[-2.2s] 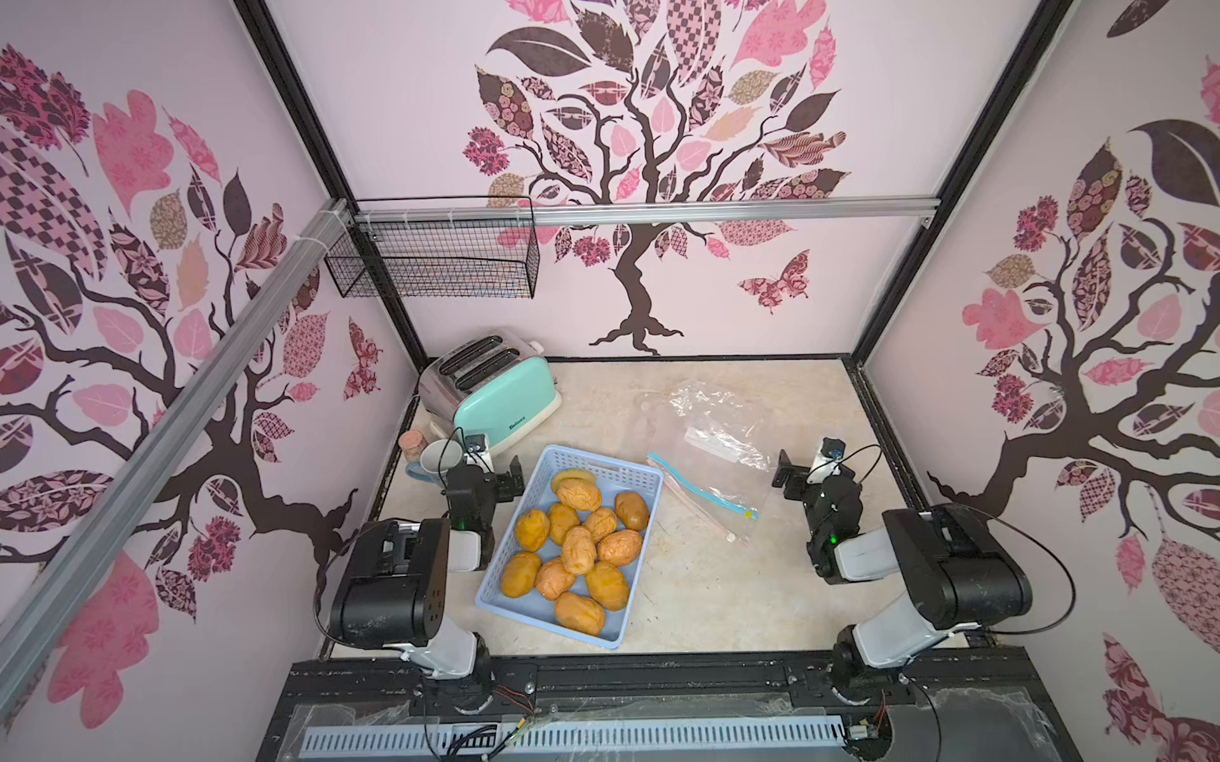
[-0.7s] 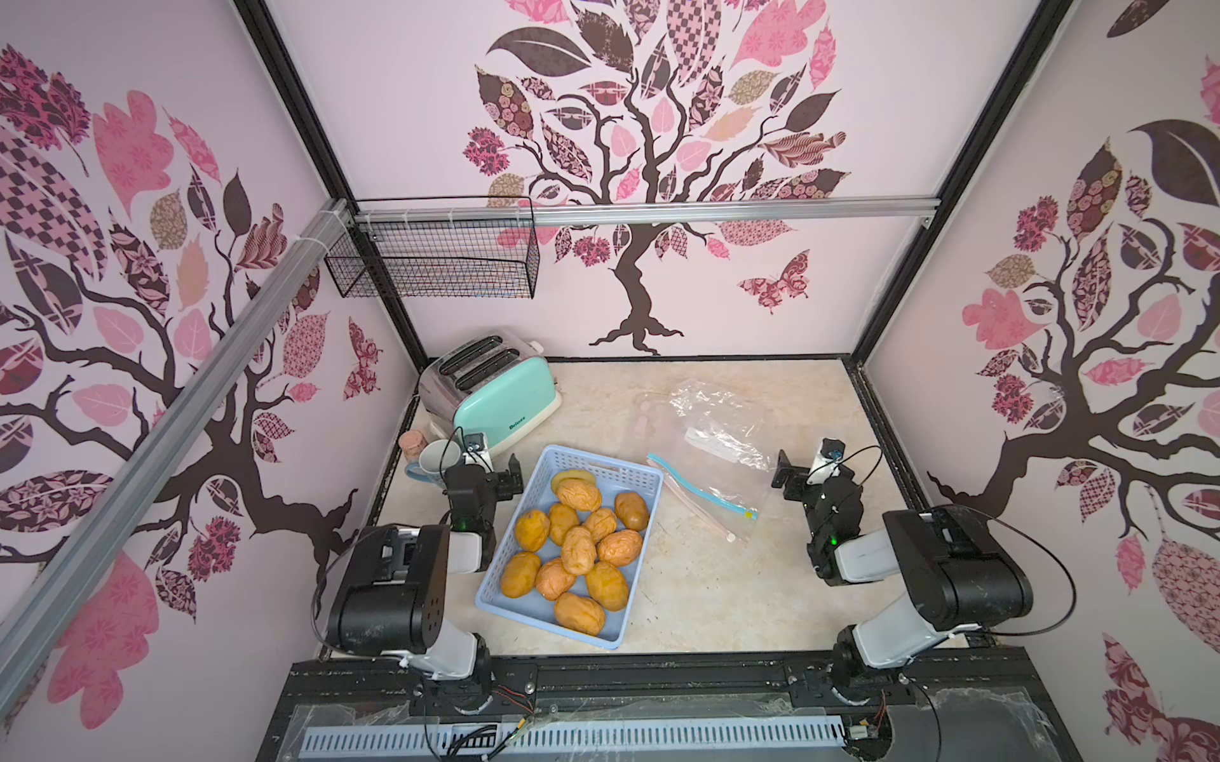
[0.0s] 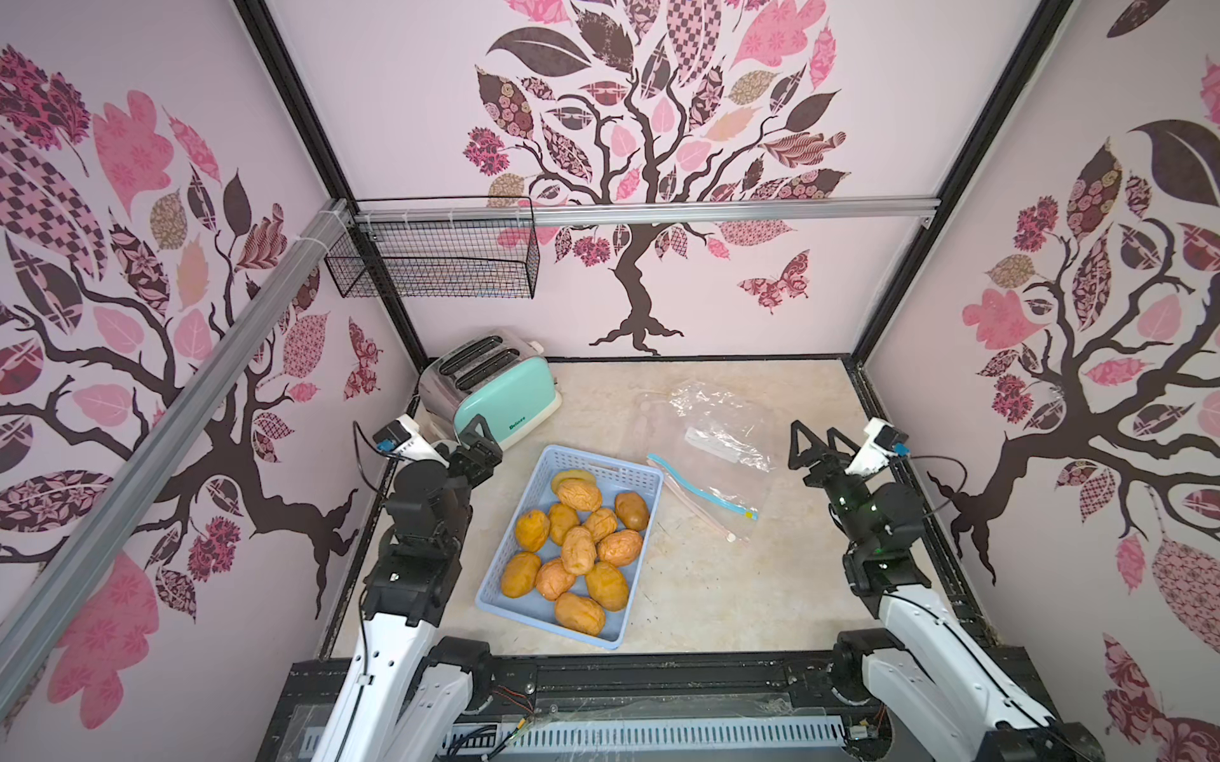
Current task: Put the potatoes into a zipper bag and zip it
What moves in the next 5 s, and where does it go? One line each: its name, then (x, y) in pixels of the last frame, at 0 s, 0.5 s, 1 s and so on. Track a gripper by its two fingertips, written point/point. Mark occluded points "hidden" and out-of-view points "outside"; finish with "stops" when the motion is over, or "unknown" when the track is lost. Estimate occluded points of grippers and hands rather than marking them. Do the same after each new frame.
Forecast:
clear bag with blue zipper: (713, 453) (713, 453) (713, 453) (713, 453) (713, 453) (712, 447) (707, 427) (710, 437) (692, 464) (685, 468) (679, 471)
robot's left gripper: (445, 444)/(481, 418) (460, 497)/(505, 484) (461, 502)/(506, 492) (461, 503)/(505, 494) (460, 504)/(505, 494) (460, 504)/(505, 494) (470, 503)/(512, 496) (557, 491)/(588, 499) (628, 481)/(659, 502) (640, 476)/(672, 501) (650, 467)/(671, 480)
robot's right gripper: (798, 425)/(833, 430) (712, 461)/(745, 456) (705, 481)/(722, 475) (694, 488)/(714, 478) (680, 496)/(699, 480) (685, 480)/(687, 478) (697, 452)/(697, 452) (697, 439)/(697, 439) (680, 462)/(680, 462) (677, 468)/(677, 468) (675, 471)/(675, 471)

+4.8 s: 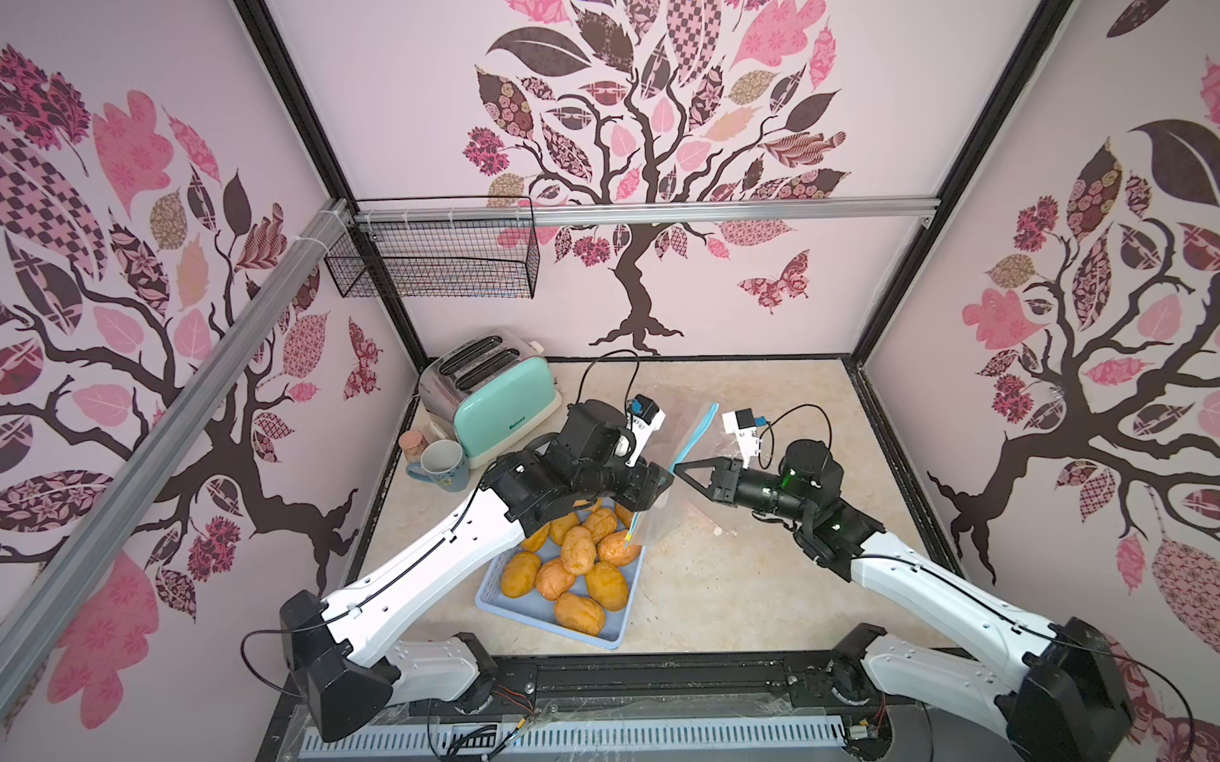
clear bag with blue zipper: (681, 471) (677, 471) (674, 472) (672, 473) (671, 474) (670, 474) (669, 473) (669, 474) (667, 474) (663, 474) (554, 397)
robot's left gripper: (646, 464)/(670, 478) (654, 469)/(668, 478) (660, 473)/(662, 475) (658, 470)/(658, 471) (659, 470)/(660, 471) (653, 472)/(657, 474) (642, 470)/(655, 476) (627, 459)/(649, 470) (630, 462)/(649, 472) (638, 469)/(639, 470) (523, 399)/(525, 399)

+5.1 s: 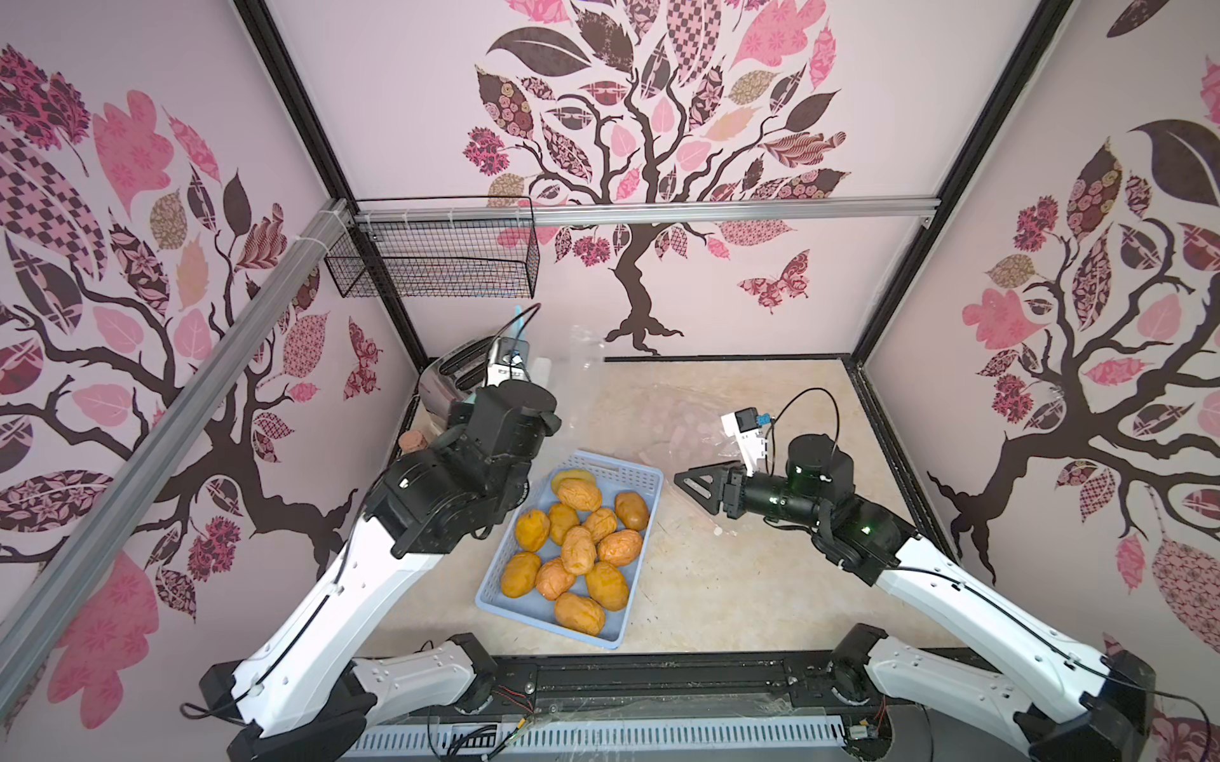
clear bag with blue zipper: (539, 387) (509, 427) (536, 481) (536, 484) (536, 484) (538, 489) (543, 494) (553, 501) (563, 508) (569, 508) (563, 496)
clear bag with pink zipper: (694, 455) (694, 455) (694, 455) (694, 455) (695, 455) (701, 452) (708, 449) (715, 445) (723, 442) stops
light blue plastic basket: (572, 545) (572, 545) (571, 545) (566, 543) (570, 542) (599, 538) (619, 533) (624, 525) (630, 518) stops
pale oval potato: (578, 551) (578, 551) (577, 550) (572, 549) (576, 548) (603, 541) (623, 535) (627, 528) (632, 521) stops
round pinkish potato: (555, 577) (555, 577) (554, 577) (549, 575) (554, 575) (590, 575) (615, 573) (617, 565) (620, 558) stops
yellow potato: (532, 528) hidden hidden hidden hidden hidden (578, 550) (583, 541) (589, 533) stops
large tan potato: (578, 490) (578, 490) (577, 490) (572, 490) (574, 490) (586, 492) (597, 491) (605, 483) (613, 476) stops
brown potato: (631, 509) (631, 509) (630, 508) (623, 505) (625, 503) (634, 489) (640, 480) hidden hidden hidden hidden
small tan potato: (600, 524) (600, 524) (599, 523) (593, 520) (595, 519) (612, 512) (623, 507) hidden hidden hidden hidden
small yellow potato: (562, 522) (562, 522) (562, 522) hidden hidden hidden (589, 526) hidden hidden hidden (600, 501)
orange-tan potato: (620, 547) (620, 547) (619, 546) (612, 543) (615, 541) (636, 527) (650, 518) hidden hidden hidden hidden
golden oval potato: (520, 573) (520, 573) (519, 573) (513, 573) (518, 575) (556, 589) (582, 595) (585, 585) (587, 574) stops
golden oval potato: (606, 585) (606, 585) (605, 584) (600, 581) (605, 579) (639, 564) (663, 553) (666, 548) (669, 542) stops
oblong orange potato: (579, 613) (579, 613) (579, 613) (574, 610) (580, 608) (624, 596) (654, 586) (656, 579) (658, 572) stops
robot's left gripper: (490, 392)/(491, 392) (515, 464)/(516, 464) (538, 479)/(538, 479) (542, 483)/(542, 483) (542, 484)/(543, 485) (541, 482)/(542, 482) (553, 492)/(554, 493) (570, 503)/(571, 504) (586, 499)/(586, 499) (578, 493)/(578, 494) (539, 484)/(540, 485)
robot's right gripper: (676, 480)/(688, 473) (670, 520)/(688, 518) (645, 543)/(665, 543) (640, 536)/(661, 535) (622, 532)/(642, 530) (643, 510)/(646, 510) (679, 481)/(682, 481) (665, 474)/(686, 471) (597, 501)/(613, 499) (594, 498)/(595, 498) (603, 506)/(616, 504)

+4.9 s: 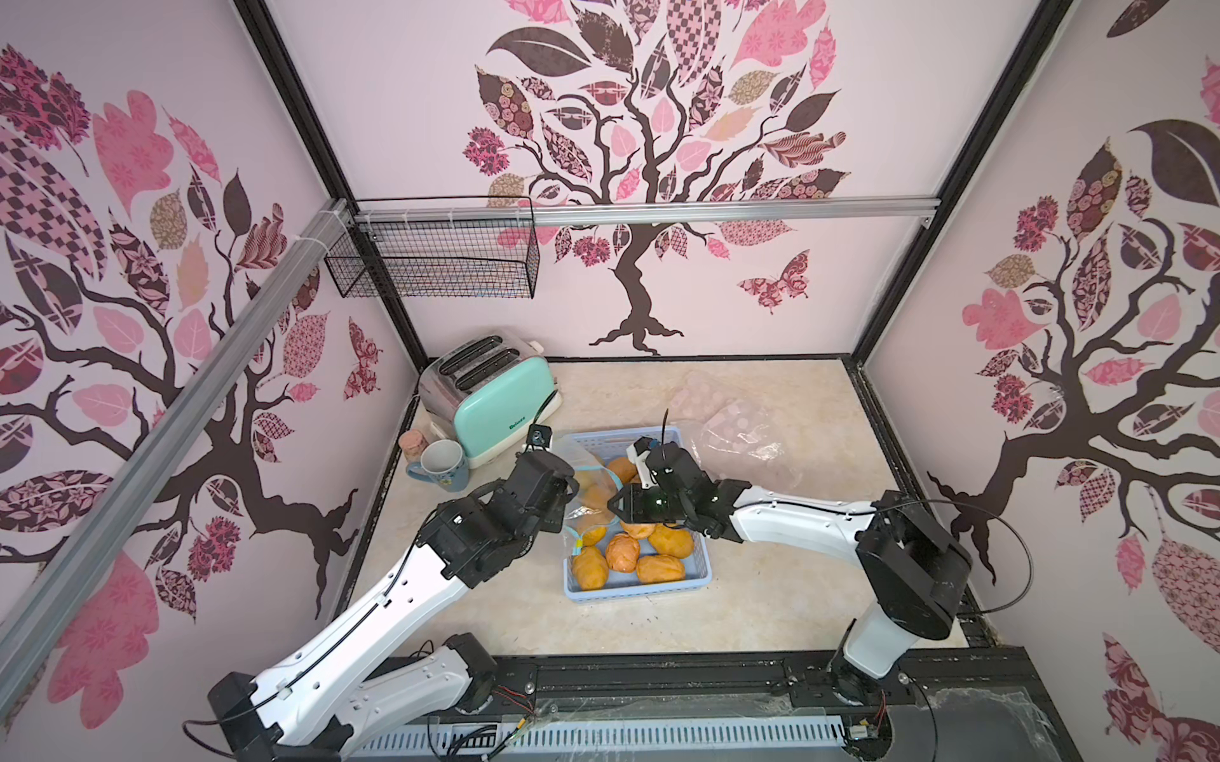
pale oval potato: (635, 516) (635, 516) (635, 516) (633, 510) (616, 499) (589, 501) (578, 493) (571, 502) hidden hidden hidden
robot's right gripper: (606, 504)/(613, 503) (620, 503)/(646, 487) (626, 522)/(653, 505) (623, 524)/(639, 513) (608, 501)/(619, 493) (575, 501)/(585, 501) (565, 491)/(582, 493) (575, 495)/(596, 493) (650, 517)/(674, 500) (646, 564)/(669, 546) (614, 556)/(638, 538)

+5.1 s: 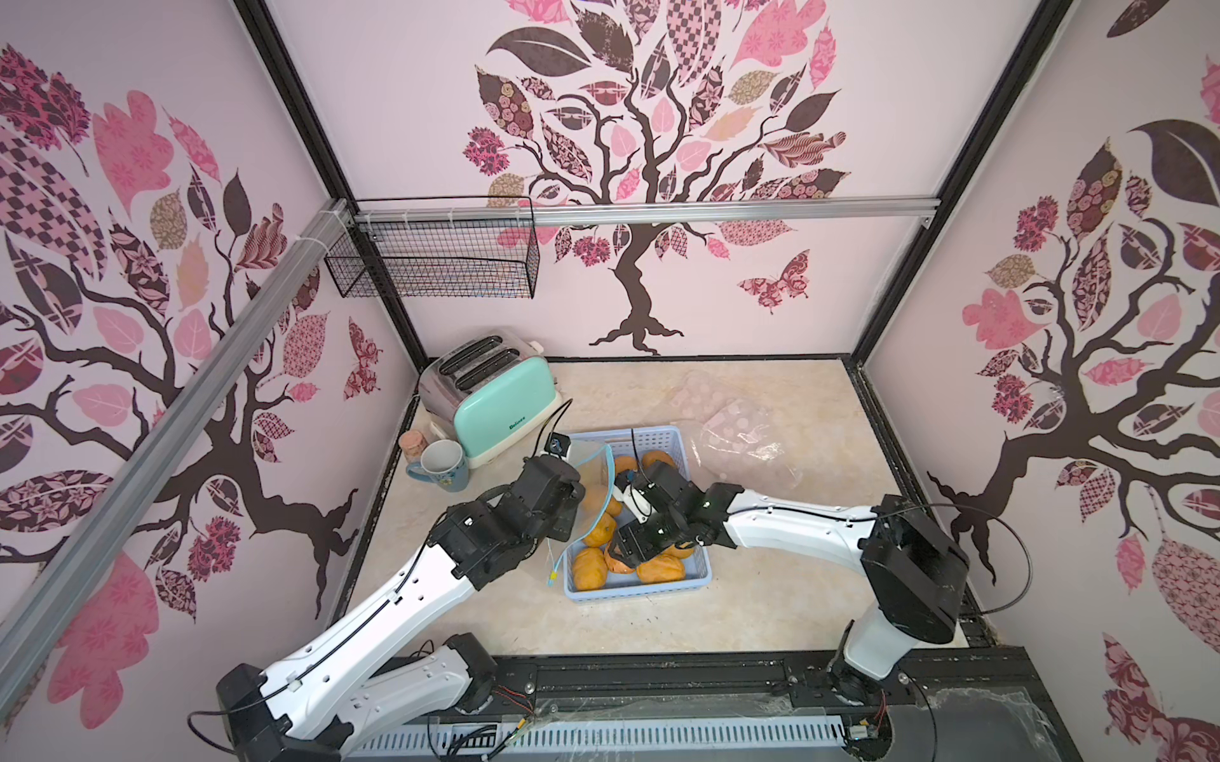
round pinkish potato: (621, 552) (621, 552) (623, 549) (626, 531) (617, 508) (597, 505) (589, 502) (585, 506) stops
robot's right gripper: (608, 554)/(634, 536) (605, 564)/(632, 545) (606, 562)/(630, 545) (621, 547)/(643, 528) (607, 518)/(624, 499) (584, 515)/(602, 499) (576, 502)/(597, 488) (573, 495)/(600, 480) (604, 504)/(630, 481) (625, 553)/(651, 532) (595, 537)/(625, 527)

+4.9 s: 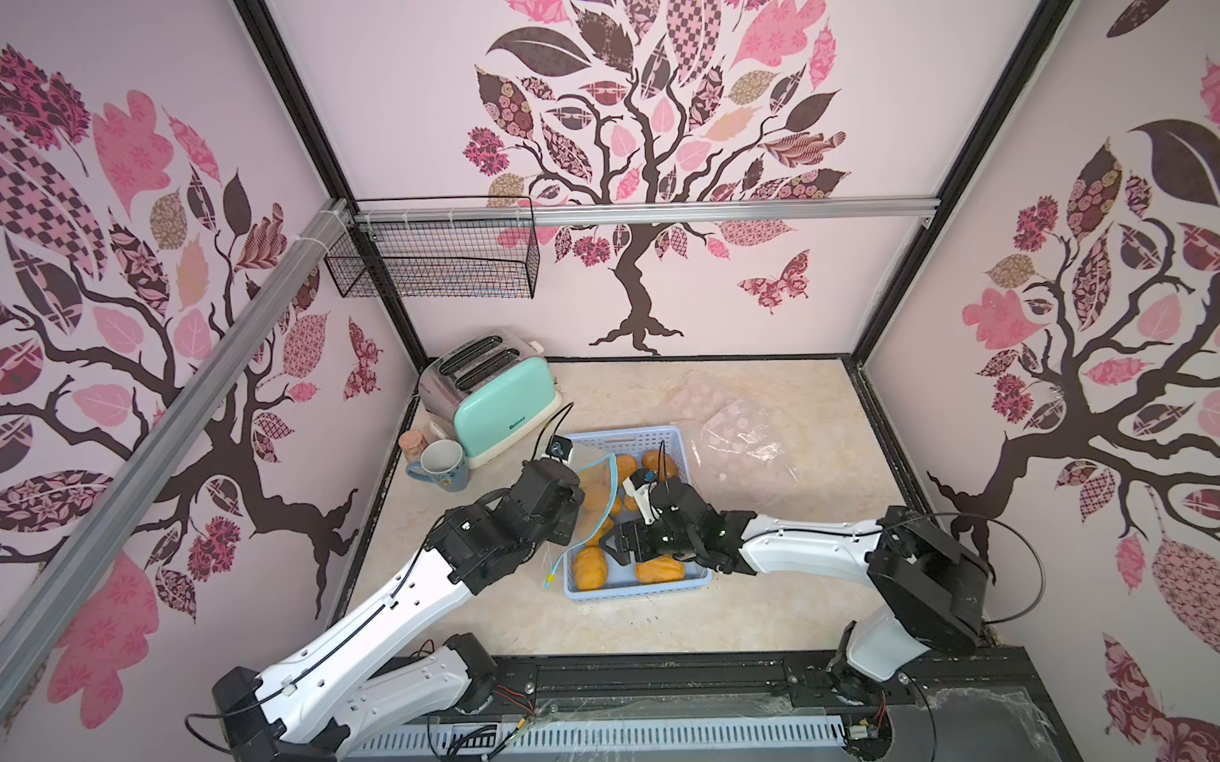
yellow potato: (597, 530) (598, 530) (600, 530) (600, 530) (616, 520) (632, 500) (614, 492) (599, 484) (591, 488) stops
robot's right gripper: (600, 543)/(630, 531) (580, 521)/(612, 516) (583, 530)/(610, 526) (583, 531)/(605, 528) (605, 528)/(624, 520) (629, 512)/(645, 501) (607, 501)/(623, 493) (592, 491)/(611, 484) (584, 483)/(607, 478) (573, 479)/(602, 472) (603, 492)/(629, 478)

